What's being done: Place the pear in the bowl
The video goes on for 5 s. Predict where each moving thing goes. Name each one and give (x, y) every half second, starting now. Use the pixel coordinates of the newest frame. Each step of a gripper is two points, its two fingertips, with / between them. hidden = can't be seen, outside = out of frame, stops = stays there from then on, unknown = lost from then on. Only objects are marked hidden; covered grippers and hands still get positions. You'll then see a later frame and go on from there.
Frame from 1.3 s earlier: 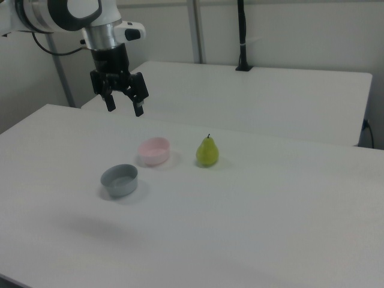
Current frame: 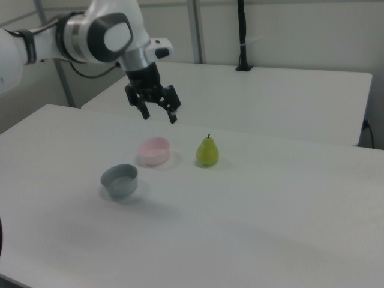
green pear: (208, 152) (208, 152) (208, 152) (208, 152) (209, 151) (210, 149) (210, 140) (210, 122) (182, 125) (154, 127) (152, 134)
gripper: (174, 122)/(149, 118) (200, 134)/(177, 131) (213, 142)/(190, 139) (219, 146)/(197, 144) (218, 151)/(201, 149) (217, 150)/(202, 148) (220, 137)/(205, 135) (218, 120)/(202, 119) (189, 119)/(173, 117) (161, 126)/(146, 125) (161, 135)/(146, 134)

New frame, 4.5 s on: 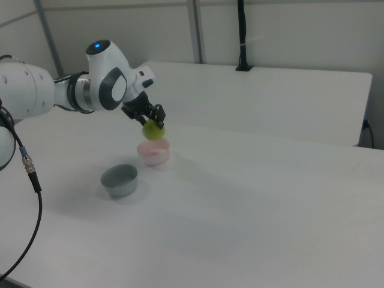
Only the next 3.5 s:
green pear: (154, 127) (152, 134) (152, 137) (152, 138) (153, 141) (154, 144) stops
gripper: (162, 126)/(146, 125) (161, 135)/(146, 134) (160, 136)/(145, 135) (160, 137)/(145, 135) (161, 136)/(143, 134) (159, 129)/(139, 127) (148, 121)/(125, 119) (143, 115)/(119, 112)

